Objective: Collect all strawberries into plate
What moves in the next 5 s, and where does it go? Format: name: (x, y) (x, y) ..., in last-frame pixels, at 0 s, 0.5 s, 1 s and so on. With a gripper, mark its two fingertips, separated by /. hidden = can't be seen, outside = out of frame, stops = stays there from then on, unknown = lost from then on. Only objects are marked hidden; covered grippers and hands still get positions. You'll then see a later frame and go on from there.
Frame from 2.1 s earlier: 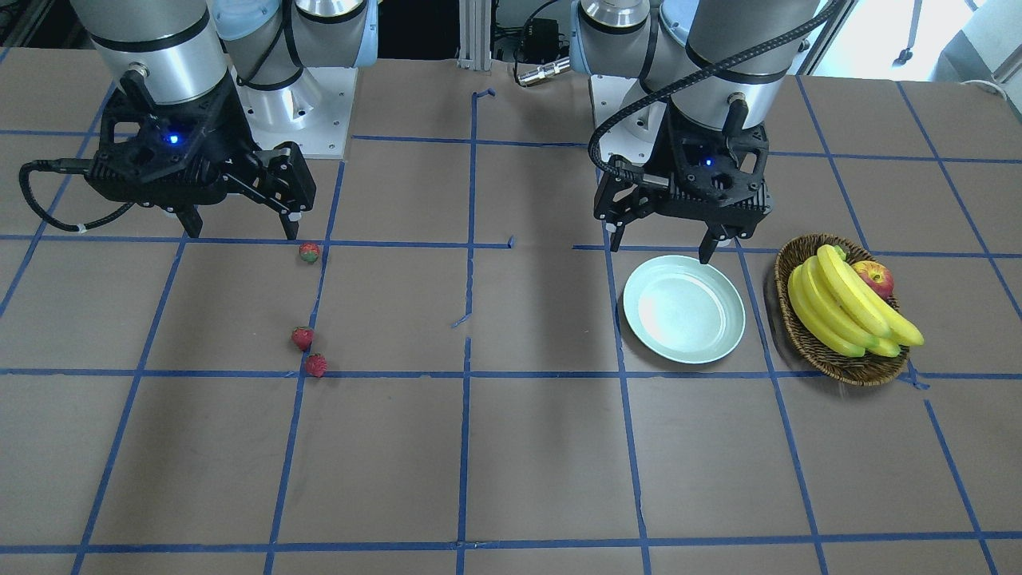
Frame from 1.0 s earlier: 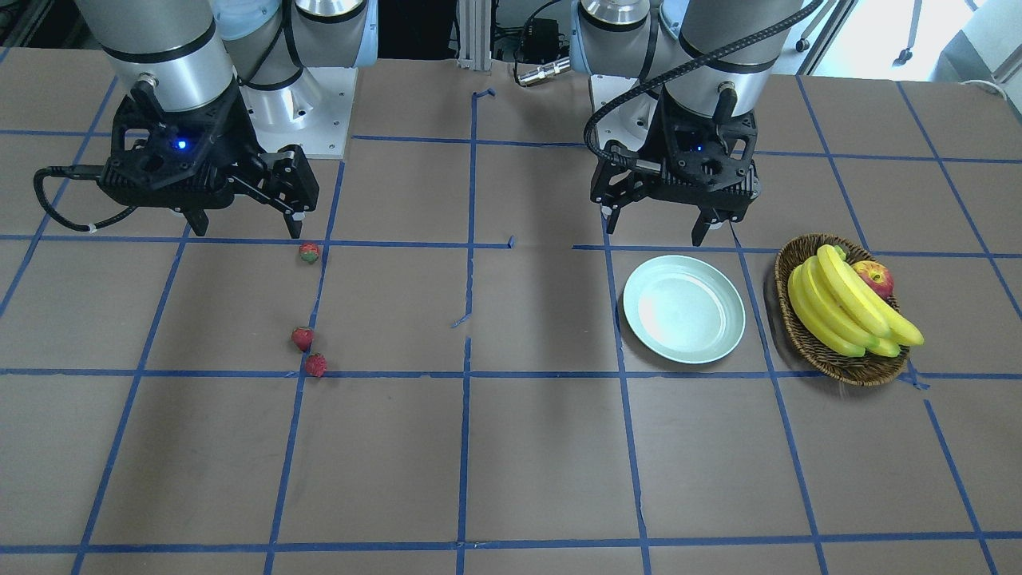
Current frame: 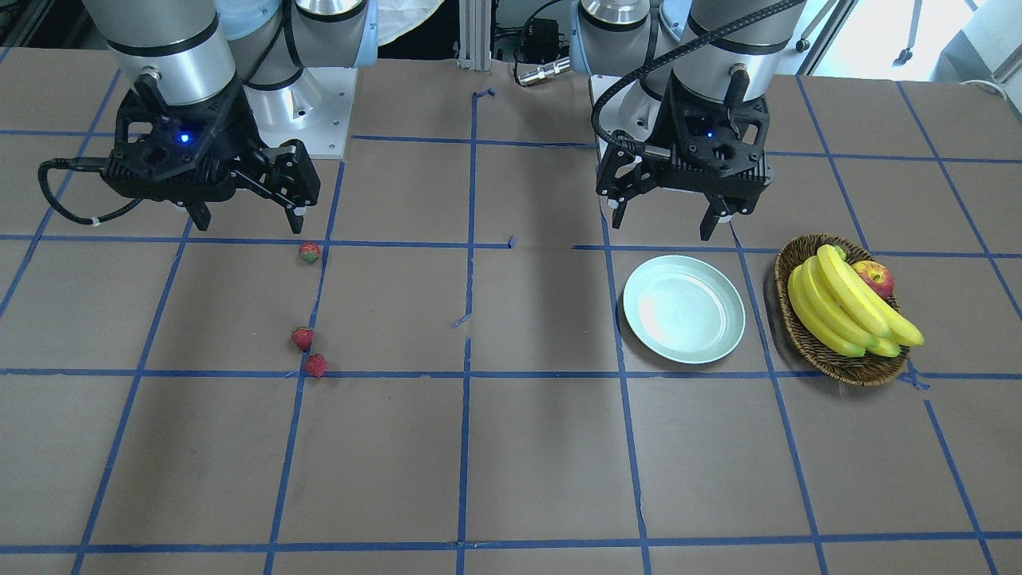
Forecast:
red strawberry: (310, 252) (310, 252) hidden hidden hidden hidden hidden (307, 272) (374, 277) (481, 284) (515, 287)
robot's right gripper: (300, 224)/(216, 221) (295, 223)/(210, 219) (314, 246)/(236, 243) (330, 272)/(263, 270) (345, 258)/(289, 260) (343, 243)/(292, 245) (331, 240)/(296, 242) (320, 255)/(304, 256) (413, 275)/(397, 274) (520, 273)/(506, 272) (531, 273)/(492, 272)

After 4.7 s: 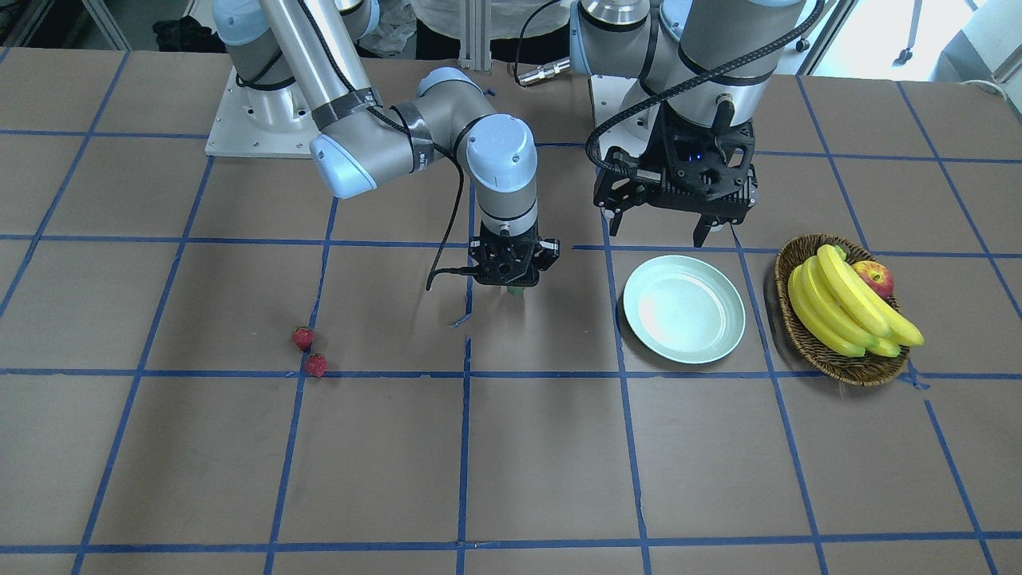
red strawberry: (316, 366) (316, 366) (316, 366) (316, 366) (316, 366) hidden hidden hidden hidden hidden (497, 316)
robot's right gripper: (527, 272)/(508, 271) (519, 278)/(467, 278) (392, 318)/(334, 320) (361, 335)/(303, 340) (353, 341)/(298, 347) (339, 355)/(306, 358) (335, 363)/(316, 364) (450, 328)/(432, 326) (502, 307)/(484, 306) (503, 311)/(451, 310) (382, 312)/(324, 314)

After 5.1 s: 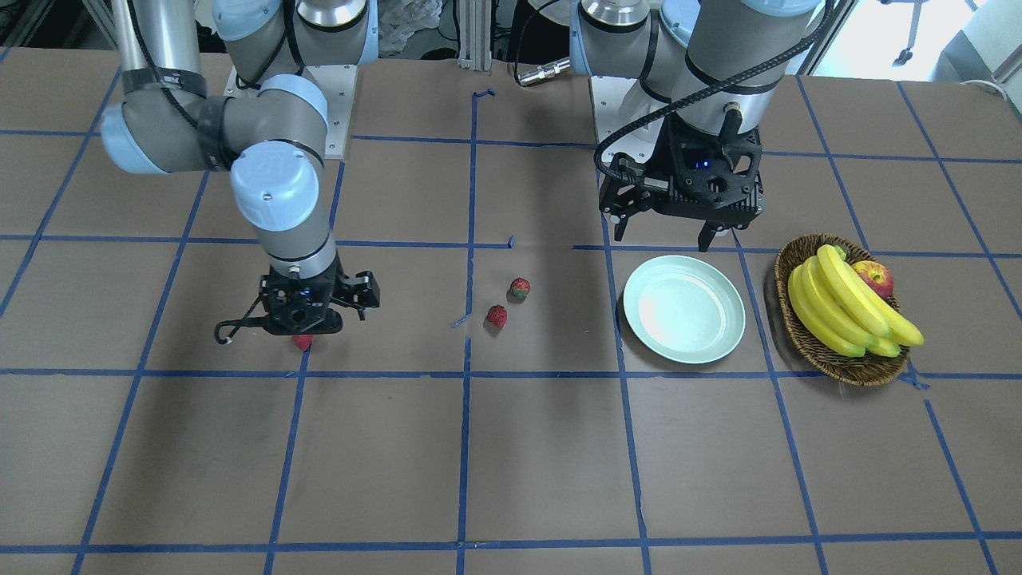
red strawberry: (303, 339) (303, 339) (303, 339) (311, 341) (339, 349) (358, 355) hidden (538, 332) stops
robot's right gripper: (365, 311)/(307, 313) (323, 305)/(266, 308) (331, 320)/(275, 325) (324, 326)/(286, 329) (317, 344)/(298, 345) (423, 340)/(404, 338) (540, 306)/(523, 303) (554, 306)/(526, 301) (518, 306)/(462, 304) (341, 302)/(276, 305) (250, 237)/(164, 240)

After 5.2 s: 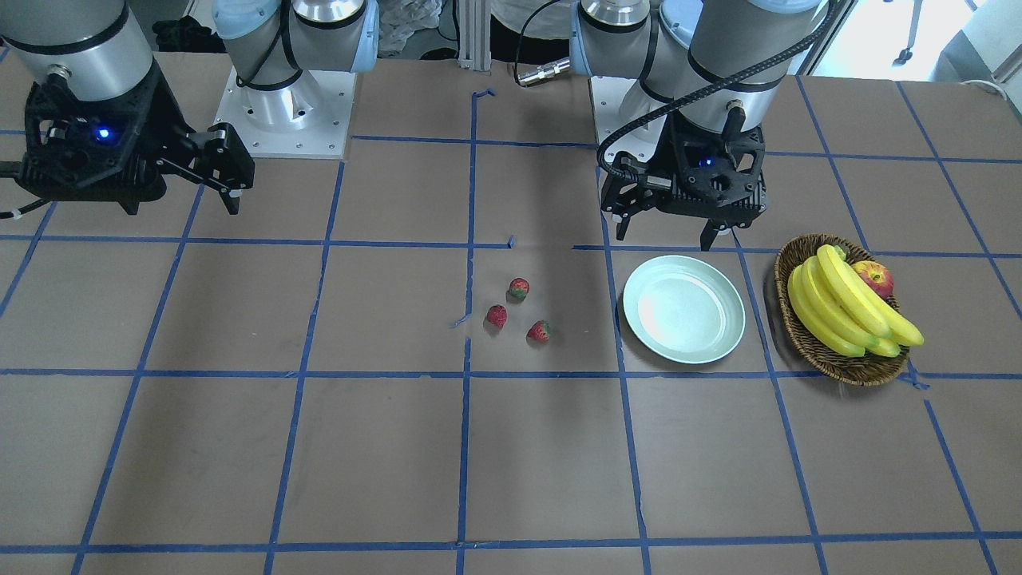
robot's left gripper: (699, 244)/(623, 235) (700, 242)/(624, 233) (690, 246)/(615, 236) (665, 264)/(595, 255) (595, 313)/(540, 310) (568, 323)/(523, 322) (559, 330)/(522, 329) (551, 333)/(531, 332) (599, 331)/(578, 330) (678, 296)/(657, 293) (690, 285)/(648, 280)
robot's right gripper: (239, 207)/(148, 207) (281, 213)/(197, 213) (273, 227)/(190, 223) stops

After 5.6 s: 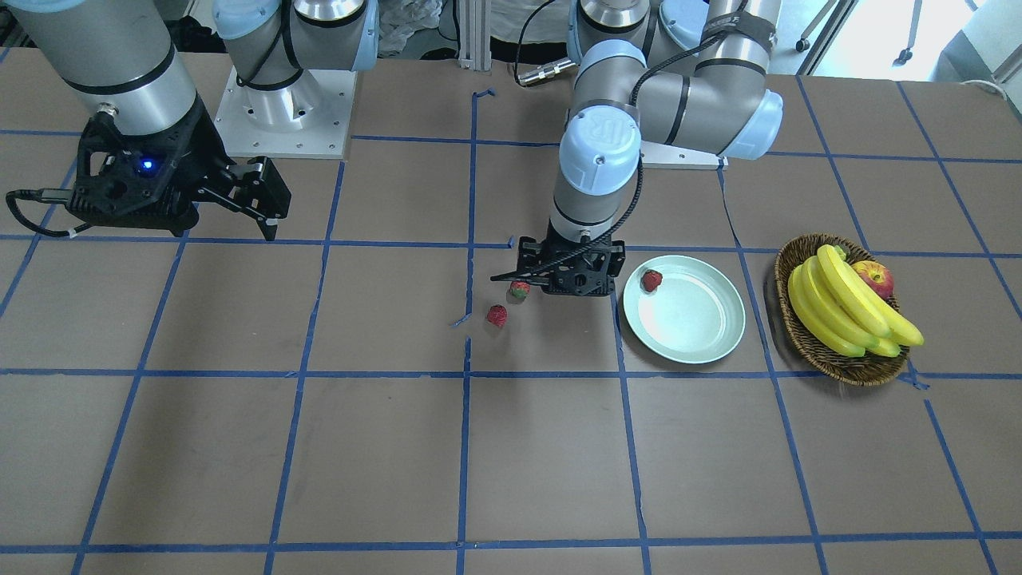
red strawberry: (519, 289) hidden hidden hidden hidden hidden (701, 294) (707, 296) (713, 299) hidden hidden
robot's left gripper: (591, 281)/(540, 279) (551, 276)/(508, 273) (540, 284)/(504, 282) (534, 290)/(516, 288) (629, 308)/(609, 305) (684, 292)/(658, 287) (635, 296)/(580, 292) (537, 312)/(487, 313) (516, 313)/(474, 314) (511, 317)/(486, 317) (557, 329)/(538, 328)

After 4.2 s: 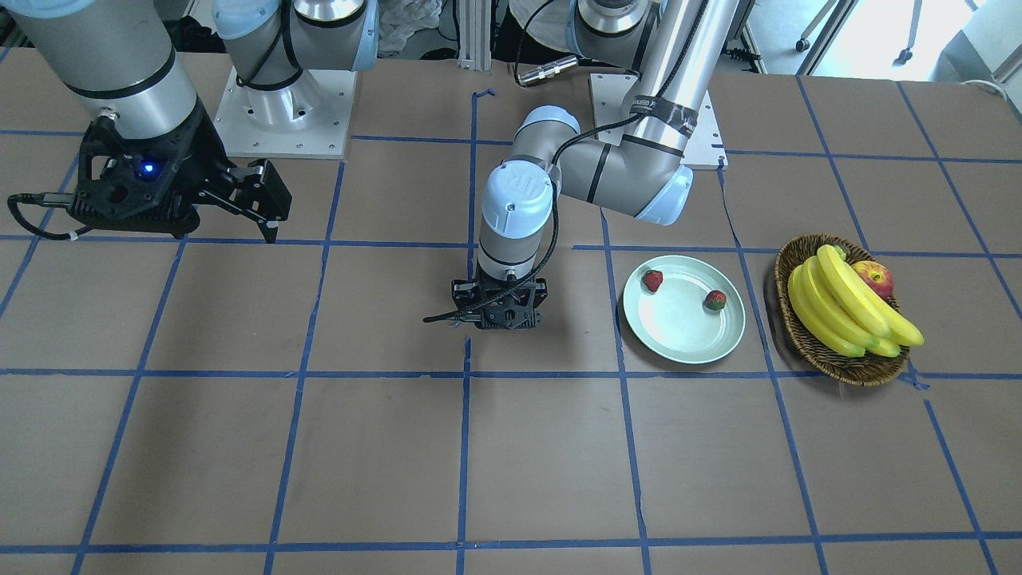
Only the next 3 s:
robot's left gripper: (511, 314)/(479, 315) (516, 320)/(498, 320) (618, 332)/(599, 330) (690, 306)/(671, 302) (718, 299)/(659, 290) (711, 267)/(637, 261) (728, 244)/(647, 238)

